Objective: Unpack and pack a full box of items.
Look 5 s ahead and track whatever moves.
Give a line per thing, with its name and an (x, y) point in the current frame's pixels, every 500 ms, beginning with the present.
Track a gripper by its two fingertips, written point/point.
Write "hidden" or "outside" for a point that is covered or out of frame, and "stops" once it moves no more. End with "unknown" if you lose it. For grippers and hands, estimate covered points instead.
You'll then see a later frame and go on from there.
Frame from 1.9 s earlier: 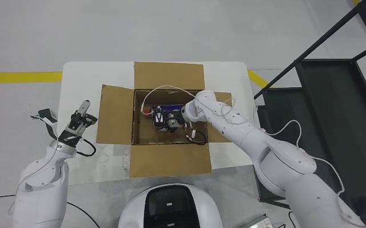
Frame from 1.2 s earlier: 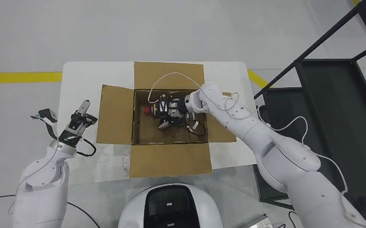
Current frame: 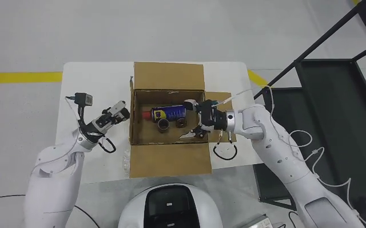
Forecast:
robot's left gripper: (129, 108)/(123, 103) (142, 112)/(142, 105) (144, 114)/(153, 114) (141, 112)/(150, 110) (132, 107)/(138, 103) (129, 107)/(139, 107) (120, 100)/(122, 99) (104, 97)/(95, 94) (99, 94)/(94, 88) (105, 75)/(110, 66) (115, 79)/(122, 71)
robot's right gripper: (181, 141)/(182, 103) (224, 124)/(231, 99) (229, 120)/(234, 110) (223, 118)/(221, 105) (197, 130)/(191, 111) (180, 132)/(182, 113) (190, 135)/(188, 108) (202, 144)/(201, 118) (203, 142)/(203, 124) (221, 160)/(217, 152) (221, 161)/(217, 154)

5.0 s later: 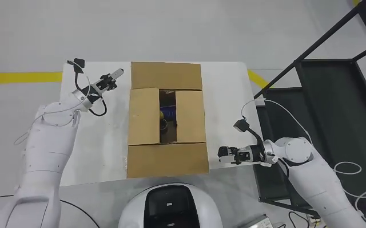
robot's left gripper: (115, 79)/(122, 71) (106, 76)/(115, 64) (111, 71)/(121, 58) (121, 76)/(132, 66) (134, 75)/(140, 66) (138, 78)/(137, 70) (142, 93)/(145, 91) (139, 95)/(143, 95) (128, 94)/(128, 95) (120, 111)/(121, 110) (122, 116)/(125, 114)
robot's right gripper: (221, 161)/(217, 154) (204, 168)/(208, 168) (205, 154)/(191, 159) (200, 140)/(188, 144) (203, 138)/(190, 142) (200, 136)/(190, 139) (198, 124)/(191, 127) (193, 110)/(193, 116) (190, 109)/(193, 116) stops

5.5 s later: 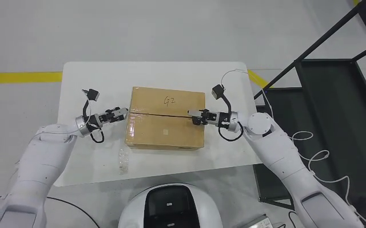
clear tape strip: (124, 148) (124, 148) (124, 148) (124, 147) (124, 147) (122, 140) (120, 133) (118, 125) stops
robot's left gripper: (125, 112)/(126, 110) (119, 121)/(112, 111) (121, 123)/(108, 106) (124, 126)/(110, 103) (126, 130)/(116, 103) (127, 128)/(121, 106) (122, 111)/(122, 111) (121, 106)/(118, 101) (122, 114)/(117, 102) (119, 107)/(115, 96) (126, 108)/(124, 97)

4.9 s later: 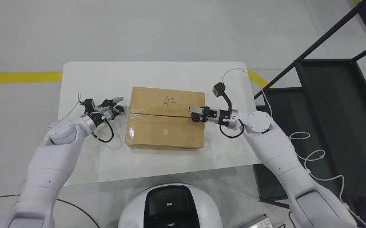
clear tape strip: (120, 124) (119, 123) (119, 122) (121, 121) (124, 114) (125, 107) (125, 108) (125, 110) (125, 109) stops
robot's left gripper: (125, 108)/(122, 96) (126, 104)/(125, 101) (121, 100)/(119, 94) (119, 98)/(115, 92) (134, 102)/(131, 95) (142, 103)/(139, 100) (107, 99)/(95, 93) (119, 117)/(102, 102) (126, 118)/(112, 100) (125, 114)/(110, 94) (121, 104)/(99, 85)

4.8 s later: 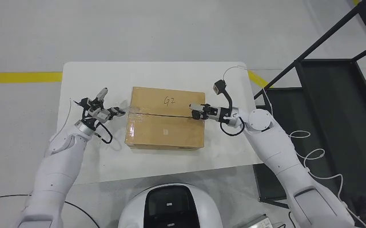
clear tape strip: (125, 107) (125, 105) (125, 104) (126, 103) (126, 103) (126, 103) (126, 103) (126, 104) (128, 105) (130, 103) (138, 99)
robot's left gripper: (124, 107)/(105, 88) (113, 100)/(86, 82) (117, 110)/(95, 88) (126, 116)/(107, 94) (121, 107)/(101, 87) (116, 110)/(92, 90) (127, 112)/(103, 90) (127, 103)/(106, 83) (134, 101)/(114, 83) (144, 108)/(135, 93) (145, 107)/(135, 98)

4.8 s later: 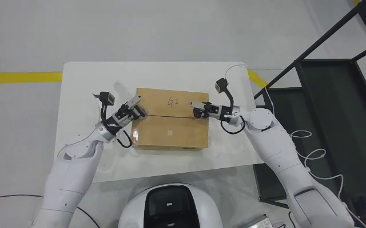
clear tape strip: (129, 99) (151, 99) (169, 100) (170, 101) (170, 101) (170, 101) (170, 101) (169, 100) (168, 101) (168, 103) (168, 104)
robot's left gripper: (145, 108)/(138, 97) (147, 108)/(142, 98) (150, 110)/(151, 104) (135, 98)/(117, 90) (104, 97)/(78, 88) (103, 101)/(75, 91) (105, 101)/(79, 90) (103, 100)/(76, 90) (106, 101)/(80, 89) (103, 102)/(76, 91) (104, 102)/(77, 92)
robot's right gripper: (192, 103)/(193, 110) (197, 101)/(197, 108) (197, 102)/(197, 108) (206, 97)/(203, 104) (199, 109)/(196, 108) (192, 88)/(196, 94) (186, 103)/(190, 112) (185, 76)/(192, 88) (175, 82)/(180, 90) (153, 92)/(163, 96) (158, 93)/(171, 97)

